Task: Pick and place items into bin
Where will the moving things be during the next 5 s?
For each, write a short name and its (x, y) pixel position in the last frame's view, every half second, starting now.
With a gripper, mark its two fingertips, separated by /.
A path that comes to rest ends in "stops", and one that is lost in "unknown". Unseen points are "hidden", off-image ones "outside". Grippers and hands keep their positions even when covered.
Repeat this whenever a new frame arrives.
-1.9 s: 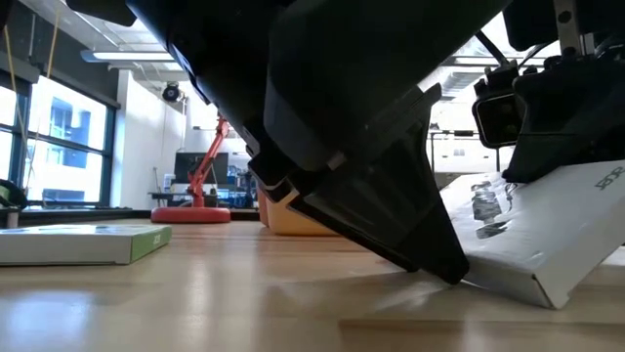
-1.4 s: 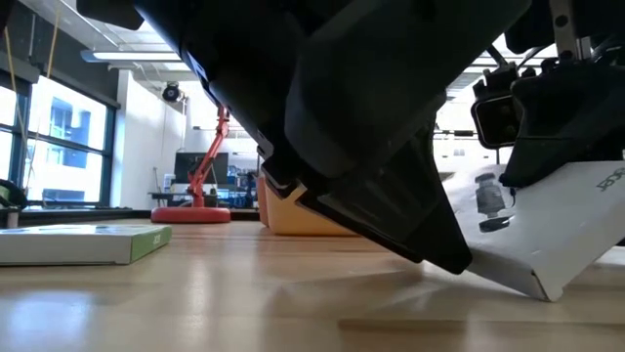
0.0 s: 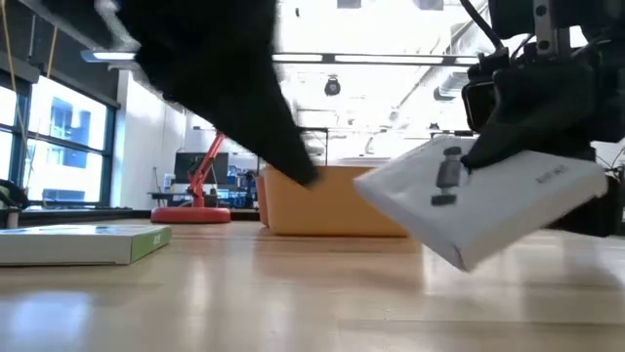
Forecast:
white product box: (478, 198) (371, 57) (370, 72) (369, 87) (371, 123) (334, 145) (342, 160) hidden hidden (371, 180) hidden
robot's left gripper: (319, 149)/(328, 150) (154, 111)/(139, 111) (134, 102)/(120, 100) (140, 100)/(128, 97) (148, 95)/(138, 93) (152, 93)/(145, 90) (153, 92)/(149, 88) stops
robot's right gripper: (470, 168)/(473, 181) (375, 58)/(375, 71) (337, 38)/(336, 48) (360, 53)/(361, 60) (374, 113)/(376, 118) (339, 135)/(342, 139) (346, 159)/(350, 163) (350, 162)/(358, 170) (356, 168)/(365, 177) (363, 173)/(367, 177) (357, 148)/(360, 151)

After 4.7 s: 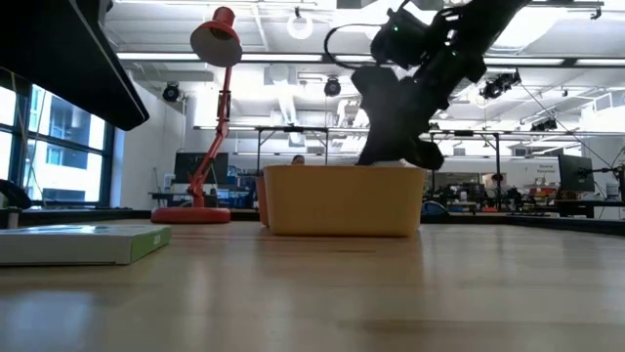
white box with green side: (80, 243) (80, 243) (80, 243) (80, 243) (80, 243) (80, 243) (80, 243) (80, 243) (80, 243) (116, 246) (160, 249)
robot's left gripper: (152, 93)/(148, 92) (155, 91)/(153, 89) (155, 92)/(152, 88) (155, 92)/(152, 88) (166, 97)/(166, 95) (163, 97)/(161, 95) (106, 4)/outside outside (10, 155)/(2, 152) (43, 211)/(36, 212) (215, 180)/(222, 164)
robot's right gripper: (361, 168)/(364, 172) (362, 151)/(364, 155) (353, 167)/(355, 170) (349, 176)/(350, 179) (347, 171)/(349, 175) (329, 141)/(331, 148) (309, 53)/(307, 76) (252, 20)/(261, 62) (245, 18)/(257, 63) outside/(259, 24) outside/(320, 5)

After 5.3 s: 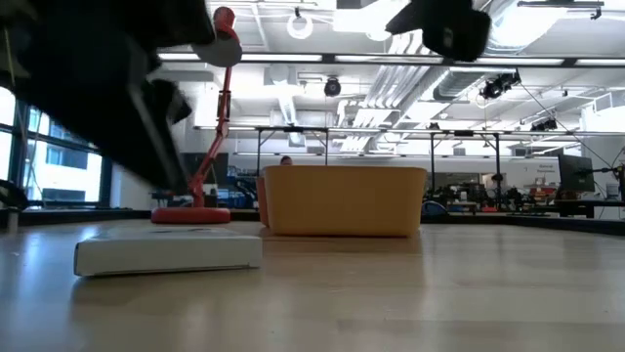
white box with green side: (169, 249) (182, 251) (229, 253) (270, 254) (270, 254) (286, 256) (324, 262) (322, 262) (328, 258) (342, 244) (345, 242)
robot's left gripper: (208, 163)/(199, 154) (152, 201)/(128, 202) (221, 205)/(207, 206) (220, 186)/(211, 186) (196, 202)/(187, 201) (187, 229)/(171, 227) (261, 188)/(258, 169) (291, 158)/(260, 137) (345, 244)/(312, 243) (403, 211)/(406, 207) (316, 166)/(309, 165)
robot's right gripper: outside/(387, 29) outside/(428, 46) outside/(442, 50) (475, 11)/(472, 68) (487, 32)/(485, 85) (505, 16)/(502, 73) (536, 26)/(535, 86) (593, 13)/(583, 80) (594, 9)/(583, 77) (595, 19)/(586, 84) (550, 108)/(556, 152)

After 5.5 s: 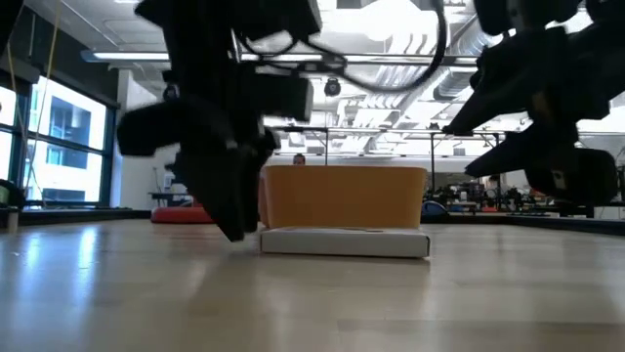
white box with green side: (345, 242) (371, 242) (381, 242) (380, 242) (379, 242) (377, 237) (375, 234) (376, 237) (369, 217) (365, 209) (365, 202)
robot's left gripper: (256, 209)/(244, 215) (297, 213)/(293, 215) (312, 169)/(307, 168) (323, 174)/(317, 175) (316, 204)/(309, 208) (315, 209)/(307, 214) (309, 212)/(302, 216) (311, 211)/(303, 216) (309, 212)/(302, 217) (311, 212)/(304, 217) (306, 174)/(299, 175)
robot's right gripper: (453, 134)/(466, 170) (459, 153)/(474, 186) (470, 188)/(487, 215) (452, 222)/(473, 249) (452, 222)/(474, 249) (441, 207)/(462, 237) (426, 220)/(448, 249) (417, 230)/(440, 258) (372, 229)/(395, 257) (366, 218)/(377, 234) (369, 195)/(376, 205)

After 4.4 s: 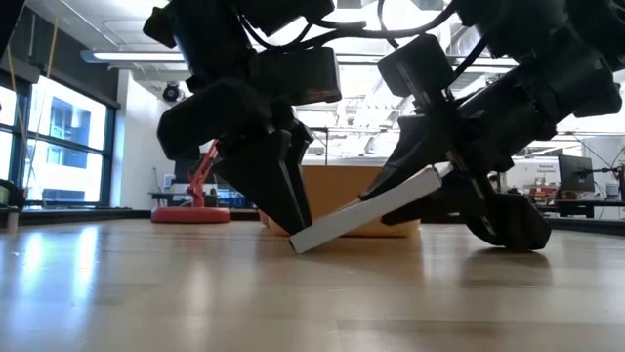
white box with green side: (365, 210) (365, 204) (366, 198) (382, 151) (398, 105) (378, 132) (361, 155) (358, 155) (353, 167) hidden hidden
robot's left gripper: (311, 212)/(304, 217) (309, 186)/(302, 188) (281, 127)/(273, 125) (229, 105)/(217, 103) (210, 80)/(200, 75) (197, 63)/(188, 55) (198, 63)/(190, 55) (200, 63)/(193, 56) (200, 63)/(194, 57) (199, 65)/(192, 59) (196, 67)/(189, 63)
robot's right gripper: (368, 222)/(381, 239) (370, 199)/(377, 211) (370, 186)/(376, 197) (377, 106)/(382, 117) (402, 98)/(406, 105) (373, 130)/(377, 137) (362, 150)/(366, 157) (360, 149)/(364, 155) (353, 161)/(357, 168) (350, 161)/(358, 172) (354, 165)/(362, 176)

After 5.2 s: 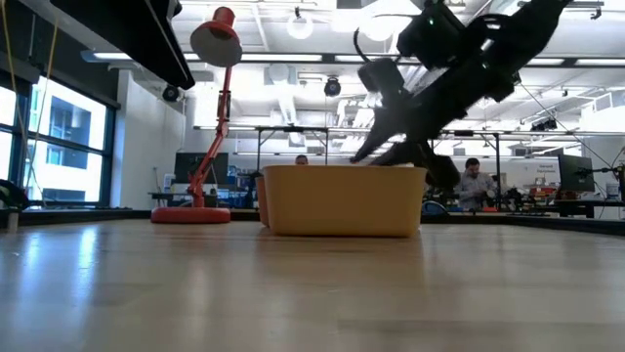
robot's left gripper: (196, 67)/(189, 63) (232, 24)/(230, 16) outside outside outside (228, 5)/outside (173, 0)/outside outside (158, 7)/(151, 0) outside (160, 20)/(151, 19)
robot's right gripper: (354, 163)/(360, 172) (357, 49)/(359, 57) outside outside outside outside outside/(510, 7) (518, 6)/(511, 15) (512, 18)/(505, 26) (502, 34)/(497, 41) (496, 55)/(491, 61)

